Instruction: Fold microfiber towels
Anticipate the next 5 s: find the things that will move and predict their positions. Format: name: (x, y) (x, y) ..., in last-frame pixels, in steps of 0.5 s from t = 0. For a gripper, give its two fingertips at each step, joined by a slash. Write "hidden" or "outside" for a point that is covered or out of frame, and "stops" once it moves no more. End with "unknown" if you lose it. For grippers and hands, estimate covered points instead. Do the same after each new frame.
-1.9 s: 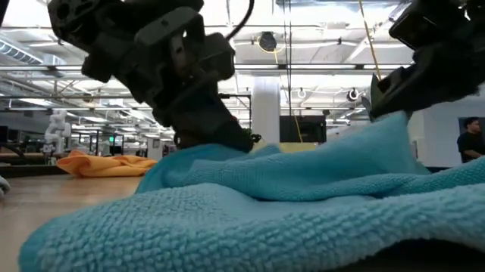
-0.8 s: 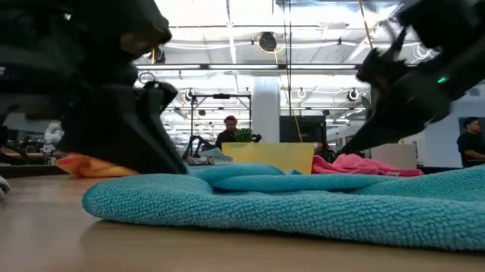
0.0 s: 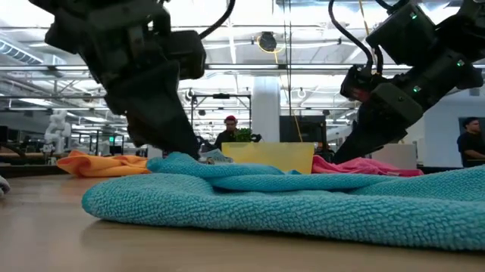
blue microfiber towel: (286, 202) (283, 202) (282, 202) (282, 203) (281, 205) (280, 207) (296, 195) (297, 190) (299, 186) (294, 183) (287, 181)
robot's left gripper: (195, 160)/(195, 150) (171, 150)/(158, 133) (167, 159)/(166, 151) (189, 155)/(182, 143) (197, 142)/(190, 127) (199, 142)/(194, 129) (216, 137)/(213, 131) (212, 143)/(212, 131) (202, 178)/(200, 164) (191, 139)/(191, 139) (183, 74)/(183, 74)
robot's right gripper: (336, 156)/(336, 159) (336, 156)/(336, 159) (333, 152)/(333, 155) (333, 151)/(332, 155) (316, 149)/(314, 150) (307, 182)/(305, 181) (323, 130)/(323, 130) (374, 86)/(374, 86) (378, 70)/(378, 70) (376, 67)/(376, 67) (362, 95)/(362, 95)

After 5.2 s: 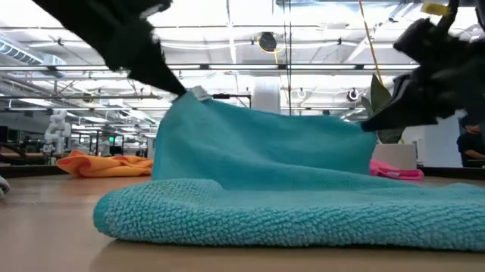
blue microfiber towel: (284, 180) hidden hidden hidden (294, 115) (303, 133) (309, 144) (309, 144) (320, 139) (325, 136) (325, 128)
robot's left gripper: (185, 94)/(185, 94) (193, 21)/(193, 21) outside outside outside (262, 49)/(262, 49) (288, 114)/(298, 105) (302, 93)/(305, 77) (346, 94)/(351, 75) (367, 106)/(370, 95) (336, 72)/(336, 72)
robot's right gripper: (365, 124)/(365, 124) (362, 13)/(362, 13) outside outside outside outside (303, 6)/(303, 6) (303, 5)/(303, 5) (304, 3)/(304, 3) outside outside

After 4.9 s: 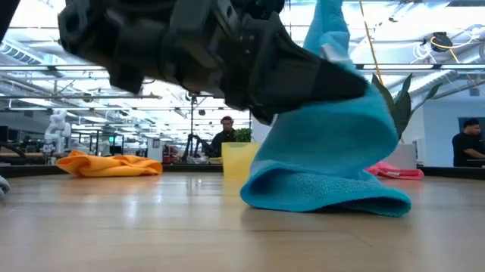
blue microfiber towel: (327, 134) (386, 68) (303, 140) (291, 171) (252, 178) (242, 178) (246, 176) (292, 128) (318, 72) (261, 19) (371, 8)
robot's left gripper: (361, 81)/(361, 80) outside outside (160, 20)/(158, 19) (44, 120)/(40, 120) (48, 92)/(39, 90) (73, 95)/(72, 95) outside outside outside outside
robot's right gripper: outside outside outside (327, 82)/(326, 83) (300, 144)/(298, 149) (247, 157)/(243, 165) (241, 162)/(241, 163) outside outside outside outside

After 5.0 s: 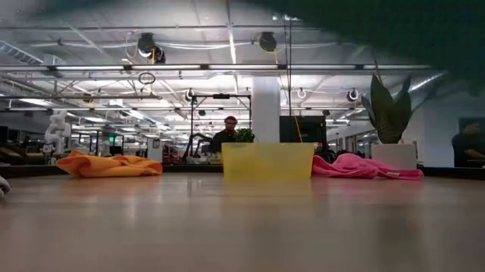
blue microfiber towel: (371, 8) (284, 87) (295, 106) (306, 125) (315, 140) (320, 140) (324, 140) (321, 119) (304, 90) (277, 87) (278, 118)
robot's left gripper: outside outside outside (217, 82)/(218, 82) (211, 23)/(211, 22) (221, 26)/(221, 26) (219, 112)/(219, 112) outside outside outside outside
robot's right gripper: outside outside outside (333, 65)/(333, 65) outside outside (347, 81)/(348, 81) outside outside outside (396, 61)/(395, 62)

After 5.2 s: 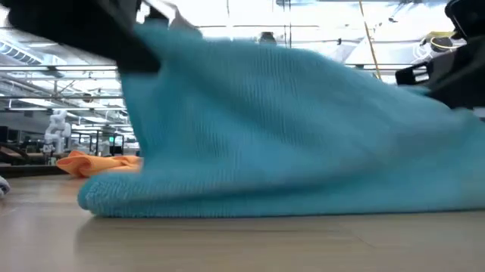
blue microfiber towel: (277, 140) (261, 162) (254, 160) (244, 154) (235, 148) (232, 154) (253, 206) (261, 223) (265, 221) (278, 202) (274, 197)
robot's left gripper: (158, 67)/(158, 67) (137, 99)/(134, 98) (102, 94)/(100, 94) (98, 94)/(93, 93) (91, 57)/(88, 55) outside outside (229, 148)/(222, 151) (234, 178)/(241, 182) (211, 180)/(219, 186) (222, 157)/(230, 163)
robot's right gripper: (428, 98)/(420, 99) (463, 167)/(421, 166) (414, 157)/(393, 167) (434, 198)/(413, 200) (470, 133)/(461, 136) (455, 103)/(416, 119) (349, 169)/(351, 170) (357, 176)/(358, 176) (360, 156)/(359, 158) (343, 176)/(343, 176) (365, 143)/(362, 146)

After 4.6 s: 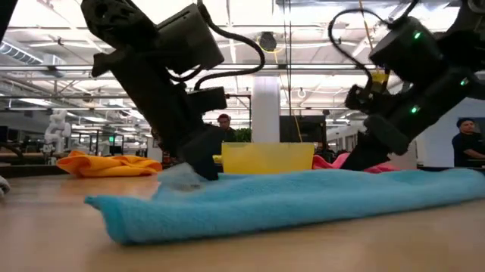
blue microfiber towel: (280, 198) (273, 196) (273, 197) (271, 197) (288, 198) (274, 212) (269, 215) (292, 190) (288, 195) stops
robot's left gripper: (206, 176)/(214, 182) (242, 157)/(250, 160) (250, 183)/(256, 187) (248, 184)/(255, 189) (249, 184)/(254, 190) (255, 116)/(254, 116) (231, 176)/(229, 185) (256, 155)/(259, 162) (240, 124)/(236, 129) (214, 123)/(208, 126) (143, 146)/(121, 145)
robot's right gripper: (340, 170)/(341, 170) (372, 136)/(368, 139) (366, 166)/(361, 166) (374, 177)/(372, 177) outside outside outside (395, 198)/(386, 197) outside/(443, 109) outside outside

